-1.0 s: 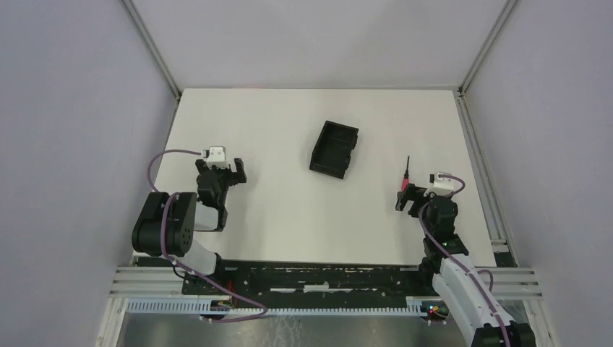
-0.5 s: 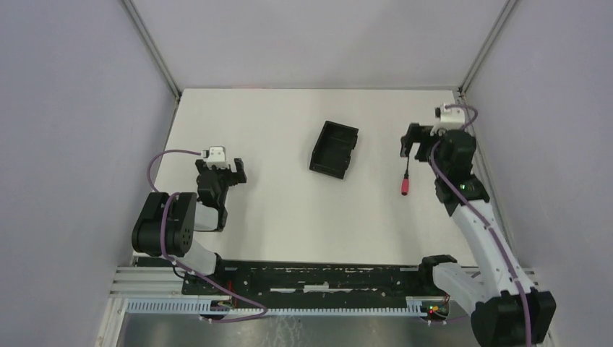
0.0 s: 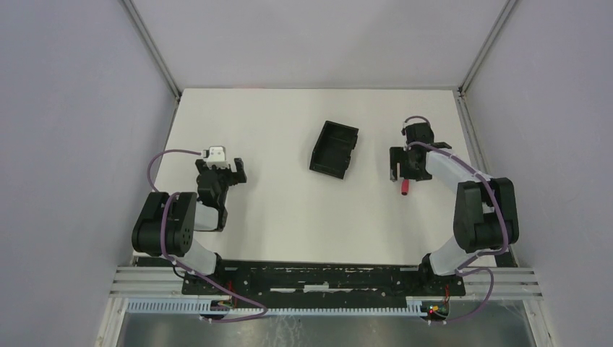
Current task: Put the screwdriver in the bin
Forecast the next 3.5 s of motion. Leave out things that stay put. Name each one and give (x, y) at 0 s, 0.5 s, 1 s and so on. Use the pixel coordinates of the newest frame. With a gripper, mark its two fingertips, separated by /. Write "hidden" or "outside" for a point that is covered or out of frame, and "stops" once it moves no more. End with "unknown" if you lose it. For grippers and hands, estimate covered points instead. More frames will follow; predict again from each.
red-handled screwdriver: (406, 175) (408, 167) (404, 132) (347, 141) (333, 148) stops
right gripper: (393, 179)/(418, 179) (403, 173)/(411, 173) (400, 138)/(408, 138) (345, 147)/(353, 146) (331, 155)/(339, 153) (329, 152)/(347, 151) (349, 144)/(367, 144) (374, 178)/(389, 179)

